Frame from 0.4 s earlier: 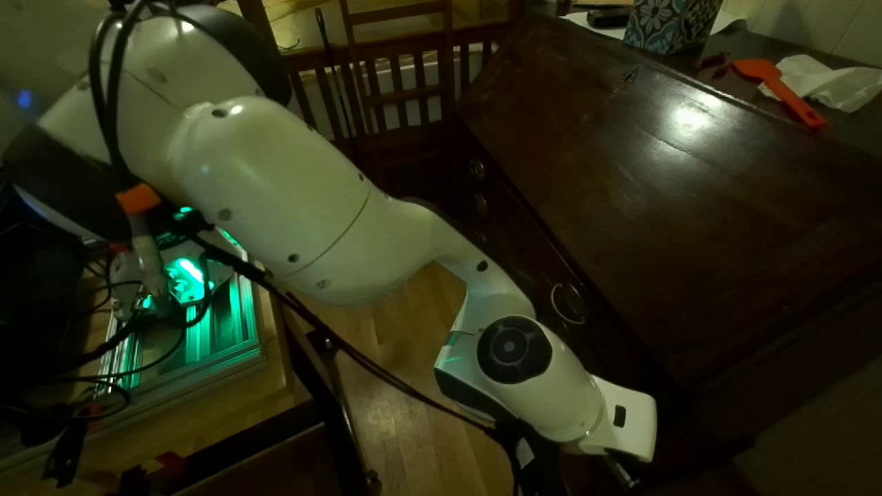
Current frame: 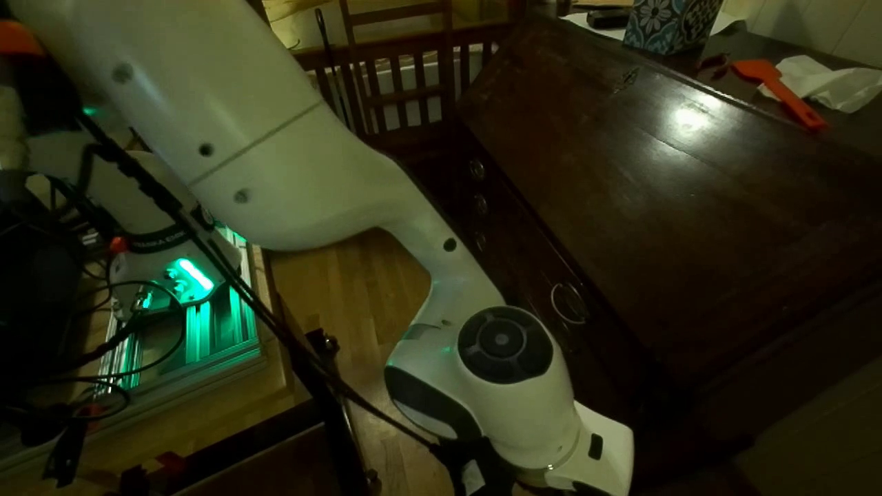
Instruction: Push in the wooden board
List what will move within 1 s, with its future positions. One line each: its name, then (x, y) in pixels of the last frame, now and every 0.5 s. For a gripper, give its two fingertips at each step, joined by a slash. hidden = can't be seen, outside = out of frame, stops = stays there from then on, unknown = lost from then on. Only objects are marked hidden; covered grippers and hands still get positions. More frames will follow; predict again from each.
gripper: outside/(551, 488) (481, 479)/(455, 418) (421, 357)/(400, 299)

